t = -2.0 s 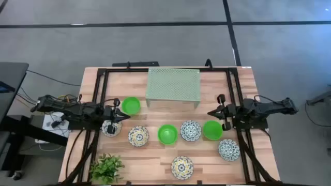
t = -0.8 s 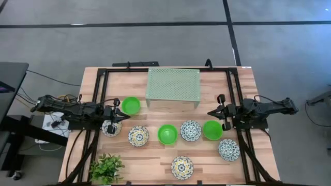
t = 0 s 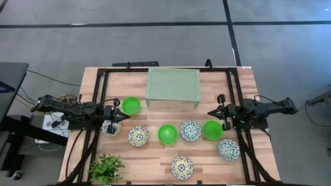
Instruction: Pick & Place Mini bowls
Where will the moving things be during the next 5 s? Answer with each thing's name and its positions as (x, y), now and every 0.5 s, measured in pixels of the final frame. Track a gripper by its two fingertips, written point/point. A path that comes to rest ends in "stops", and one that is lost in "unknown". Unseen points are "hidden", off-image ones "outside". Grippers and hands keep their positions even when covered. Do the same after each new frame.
robot's left gripper: (130, 117)/(130, 118) (131, 117)/(130, 118) (131, 117)/(130, 118) (130, 117)/(130, 118) (130, 117)/(130, 118) (131, 117)/(130, 118) (130, 117)/(130, 118) (129, 116)/(129, 117) (130, 103)/(130, 105) (134, 88)/(136, 94) (134, 87)/(136, 92)
robot's right gripper: (207, 114)/(207, 114) (207, 114)/(207, 114) (207, 114)/(207, 114) (207, 114)/(207, 114) (207, 114)/(207, 114) (207, 114)/(207, 114) (208, 113)/(208, 113) (209, 111)/(209, 111) (208, 103)/(208, 98) (192, 111)/(192, 106) (194, 123)/(196, 119)

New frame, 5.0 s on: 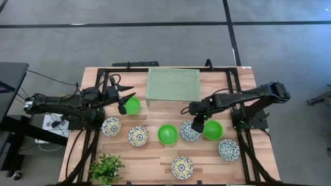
blue patterned bowl: (191, 131) (191, 131) (192, 130) (187, 108) (188, 95) (192, 85) stops
robot's left gripper: (134, 87)/(136, 92) (134, 87)/(136, 93) (134, 88)/(136, 92) (134, 88)/(136, 92) (134, 88)/(136, 92) (135, 88)/(136, 93) (135, 88)/(136, 93) (135, 88)/(136, 93) (135, 88)/(136, 93) (140, 97)/(142, 101) (125, 110)/(126, 114)
robot's right gripper: (194, 123)/(196, 119) (196, 126)/(197, 123) (194, 123)/(194, 123) (187, 100)/(187, 100) (198, 72)/(198, 72) (198, 81)/(198, 81) (198, 81)/(199, 80) (196, 84)/(198, 81) (199, 84)/(203, 79) (192, 83)/(195, 77) (189, 100)/(189, 94)

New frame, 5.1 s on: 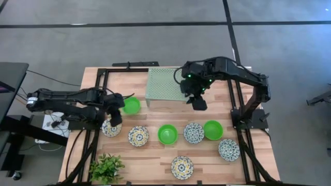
yellow patterned bowl: (112, 127) (112, 127) (112, 127) (112, 127) (115, 129) (114, 129) (132, 112) (149, 96) (158, 87) (157, 83) (157, 83)
robot's left gripper: (119, 113)/(120, 116) (112, 114)/(113, 118) (111, 116)/(112, 120) (110, 119)/(110, 122) (112, 121)/(112, 121) (110, 121)/(111, 121) (129, 104)/(130, 105) (149, 92)/(149, 92) (152, 84)/(152, 84) (151, 81)/(151, 81) (151, 81)/(152, 81)
robot's right gripper: (187, 105)/(185, 99) (176, 106)/(174, 102) (175, 106)/(173, 102) (177, 107)/(175, 103) (178, 107)/(176, 103) (178, 106)/(176, 103) (176, 104)/(174, 100) (180, 103)/(179, 99) (182, 100)/(181, 96) (170, 96)/(168, 91) (165, 95)/(163, 89)

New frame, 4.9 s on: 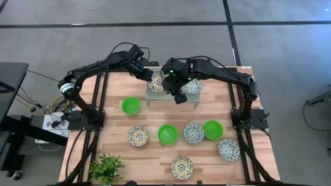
yellow patterned bowl: (157, 83) (158, 82) (159, 81) (160, 81) (160, 81) (161, 81) (162, 80) (162, 80) (163, 79) (168, 79) (174, 83)
robot's left gripper: (151, 81)/(151, 81) (149, 79)/(151, 80) (150, 81)/(152, 82) (151, 81)/(152, 81) (151, 81)/(152, 81) (152, 82)/(153, 83) (152, 82)/(153, 83) (146, 77)/(147, 78) (134, 70)/(134, 72) (134, 74)/(135, 76) (135, 78)/(136, 79)
robot's right gripper: (166, 94)/(164, 90) (165, 92)/(162, 84) (166, 88)/(164, 82) (167, 89)/(165, 84) (167, 87)/(165, 80) (169, 89)/(167, 83) (169, 88)/(168, 85) (169, 89)/(168, 86) (168, 88)/(168, 87) (172, 87)/(172, 87) (175, 90)/(175, 90)

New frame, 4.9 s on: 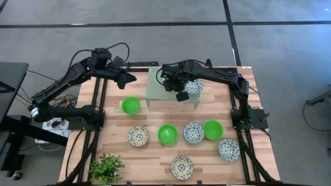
green bowl: (131, 106) (131, 106) (131, 106) (131, 106) (131, 106) (131, 106) (131, 106) (131, 104) (137, 94) (144, 83) (149, 82)
robot's left gripper: (135, 78)/(136, 79) (135, 78)/(136, 79) (133, 90)/(133, 93) (128, 111)/(129, 114) (129, 114)/(130, 118) (132, 112)/(132, 118) (131, 110)/(132, 116) (133, 110)/(133, 110) (132, 100)/(132, 100) (144, 92)/(144, 92) (147, 91)/(147, 91)
robot's right gripper: (175, 89)/(175, 89) (173, 92)/(173, 91) (173, 94)/(172, 91) (176, 97)/(174, 93) (179, 100)/(178, 96) (195, 98)/(196, 93) (193, 107)/(193, 102) stops

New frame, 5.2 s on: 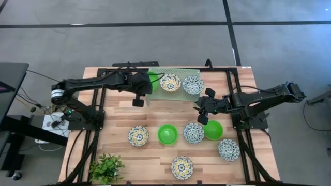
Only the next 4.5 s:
robot's left gripper: (148, 92)/(148, 92) (148, 89)/(148, 91) (149, 85)/(149, 89) (135, 83)/(135, 85) (136, 79)/(136, 79) (140, 81)/(140, 81) (142, 82)/(142, 82) (137, 82)/(138, 84) (137, 111)/(137, 114) (134, 124)/(134, 127)

